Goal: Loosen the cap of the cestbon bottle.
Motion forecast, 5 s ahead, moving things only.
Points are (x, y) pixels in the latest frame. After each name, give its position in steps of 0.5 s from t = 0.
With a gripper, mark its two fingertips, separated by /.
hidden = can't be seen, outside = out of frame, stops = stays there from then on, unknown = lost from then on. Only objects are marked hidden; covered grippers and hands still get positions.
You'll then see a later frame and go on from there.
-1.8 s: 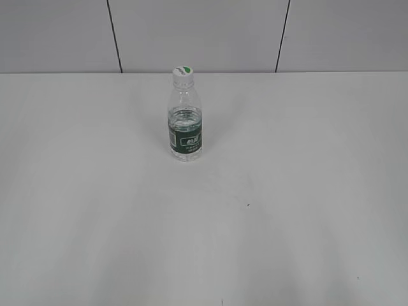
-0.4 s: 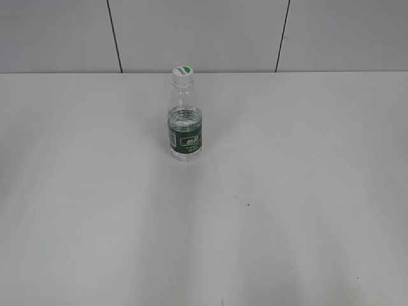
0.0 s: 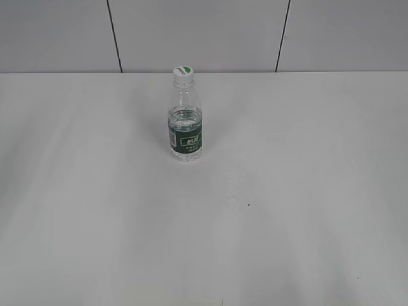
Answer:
robot's left gripper: outside (71, 85)/(99, 94) (123, 135)/(143, 149) (144, 125)/(165, 143) (157, 124)/(178, 141) (176, 127)/(198, 141) (183, 114)/(205, 127) (182, 114)/(204, 126) (186, 109)/(208, 121) (189, 117)/(210, 130) (194, 120)/(209, 130)

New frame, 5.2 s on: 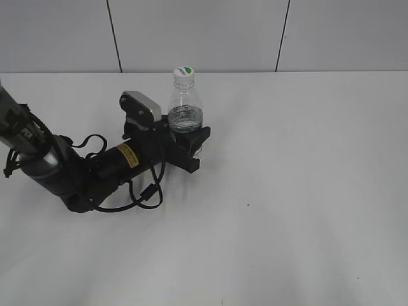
clear water bottle with green label: (186, 121) (186, 120) (199, 154) (203, 158) stops
white and green bottle cap: (184, 75) (187, 69) (209, 109) (211, 112) (209, 112) stops
robot's left gripper: (194, 120)/(209, 130) (188, 109)/(204, 120) (212, 151)/(219, 173) (211, 160)/(220, 179) (217, 158)/(226, 175) stops
robot's right gripper: outside outside outside outside outside outside outside outside outside (407, 24)/outside (271, 17)/(309, 10)

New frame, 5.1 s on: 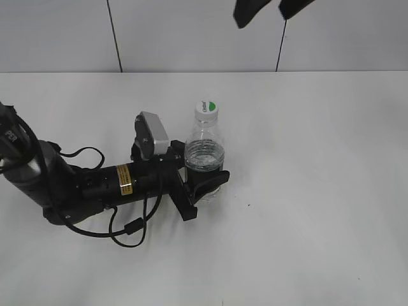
white and green bottle cap: (207, 110) (207, 110) (207, 110) (207, 110) (207, 110) (206, 109) (205, 98) (223, 100) (257, 123) (290, 147) (307, 161)
robot's right gripper: (242, 22)/(280, 14) (186, 73)/(222, 65) (190, 103)/(225, 93) (190, 116)/(221, 106) (197, 114)/(213, 108) (202, 118)/(206, 104) (208, 117)/(198, 101) (210, 72)/(217, 57) (266, 93)/(282, 86) (303, 144)/(319, 139) (294, 171)/(308, 166)

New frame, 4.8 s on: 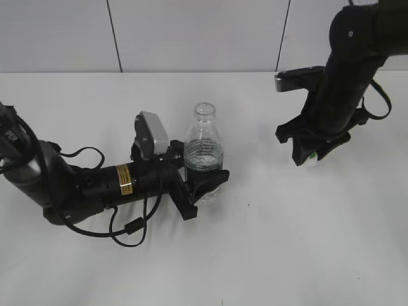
white and green bottle cap: (308, 159) (306, 163) (304, 166) (302, 170) stops
robot's left gripper: (216, 156)/(226, 173) (216, 156)/(226, 173) (216, 156)/(226, 173) (213, 161)/(225, 182) (211, 135)/(226, 156) (210, 64)/(228, 82) (102, 58)/(133, 65) (8, 89)/(45, 91) outside outside outside
robot's right gripper: (298, 162)/(312, 157) (294, 177)/(307, 172) (286, 179)/(315, 168) (292, 171)/(319, 161) (296, 174)/(324, 162) (300, 161)/(329, 149) (317, 138)/(351, 126) (344, 131)/(380, 120) (371, 123)/outside (387, 111)/outside outside

